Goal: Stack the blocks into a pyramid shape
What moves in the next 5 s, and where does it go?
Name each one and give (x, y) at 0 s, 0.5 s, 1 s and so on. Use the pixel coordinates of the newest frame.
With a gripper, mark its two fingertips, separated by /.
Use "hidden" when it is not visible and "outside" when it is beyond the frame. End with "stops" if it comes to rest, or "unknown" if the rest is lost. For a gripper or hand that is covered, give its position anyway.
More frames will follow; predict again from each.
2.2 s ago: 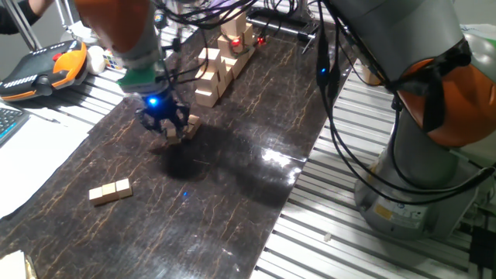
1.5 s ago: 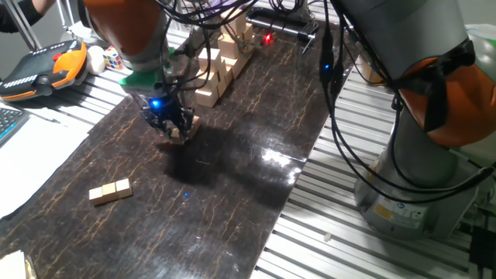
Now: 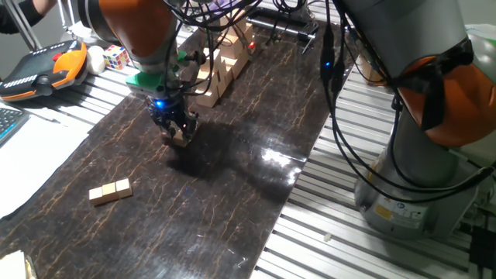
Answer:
gripper: (173, 135)/(185, 138) (169, 131)/(185, 136) (152, 134)/(172, 137) (140, 148)/(160, 149) (138, 154)/(158, 152) (136, 156)/(156, 152) (138, 157)/(156, 151) (140, 157)/(155, 150) (126, 169)/(143, 158) (112, 183)/(130, 172) (112, 189)/(130, 178)

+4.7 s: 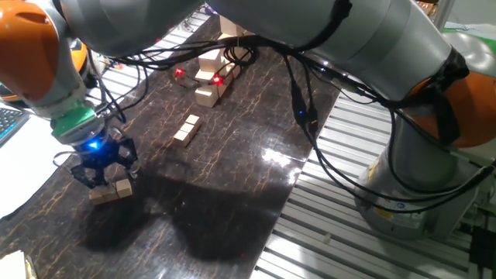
small wooden cube: (123, 188) (123, 188) (123, 188) (123, 188) (124, 188) (125, 185) (129, 176) (138, 157) (148, 150) (148, 150) (148, 146)
gripper: (112, 186)/(129, 175) (113, 190)/(131, 179) (114, 193)/(133, 182) (113, 195)/(132, 184) (113, 192)/(132, 181) (118, 190)/(132, 182) (119, 179)/(131, 172) (131, 160)/(140, 152) (145, 152)/(152, 143) stops

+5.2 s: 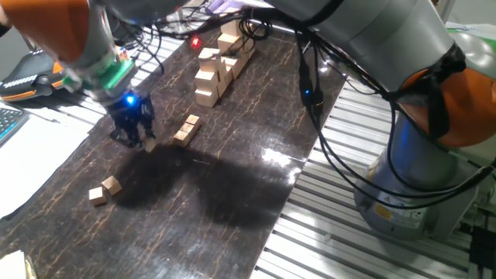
small wooden cube: (148, 144) (159, 130) (177, 119) (185, 115) (188, 116) (190, 118) stops
gripper: (144, 151)/(150, 143) (154, 133)/(160, 125) (171, 122)/(176, 114) (180, 119)/(185, 110) (184, 118)/(188, 110) (187, 120)/(191, 112) stops

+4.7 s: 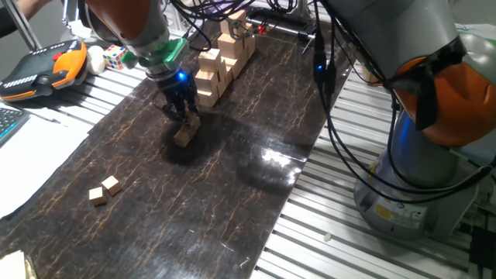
gripper: (188, 123)/(194, 113) (185, 121)/(193, 108) (171, 118)/(180, 105) (153, 125)/(166, 112) (139, 140)/(154, 129) (129, 152)/(145, 140) (130, 155)/(145, 143) (131, 156)/(144, 142) (123, 162)/(139, 148) (110, 181)/(128, 167) (106, 189)/(124, 174)

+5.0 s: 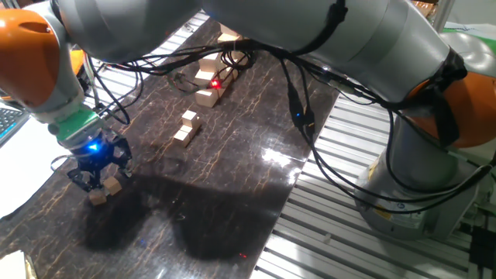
small wooden cube: (112, 185) (112, 185) (112, 185) (112, 185) (112, 185) (112, 185) (117, 180) (130, 164) (142, 151) (152, 145) (163, 139)
gripper: (105, 189)/(124, 175) (103, 191)/(122, 177) (104, 191)/(123, 177) (105, 191)/(124, 176) (104, 192)/(123, 178) (104, 189)/(121, 176) (108, 185)/(119, 177) (118, 168)/(129, 162) (136, 153)/(147, 148) (150, 143)/(161, 140) (156, 140)/(168, 138)

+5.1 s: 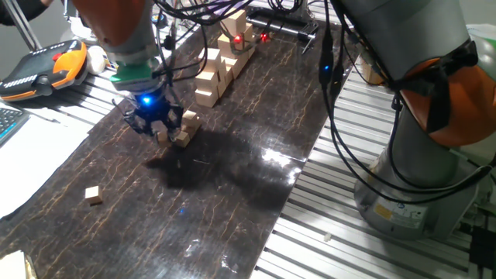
small wooden cube: (164, 138) (160, 143) (160, 143) (165, 139) (172, 131) (177, 128) (181, 127) (184, 126) stops
gripper: (157, 140)/(168, 138) (153, 144)/(165, 143) (154, 143)/(164, 144) (159, 138)/(169, 140) (165, 129)/(176, 130) (172, 127)/(182, 129) (175, 127)/(185, 129) (177, 126)/(187, 129) (177, 126)/(188, 128) (178, 125)/(188, 127) (173, 123)/(187, 127)

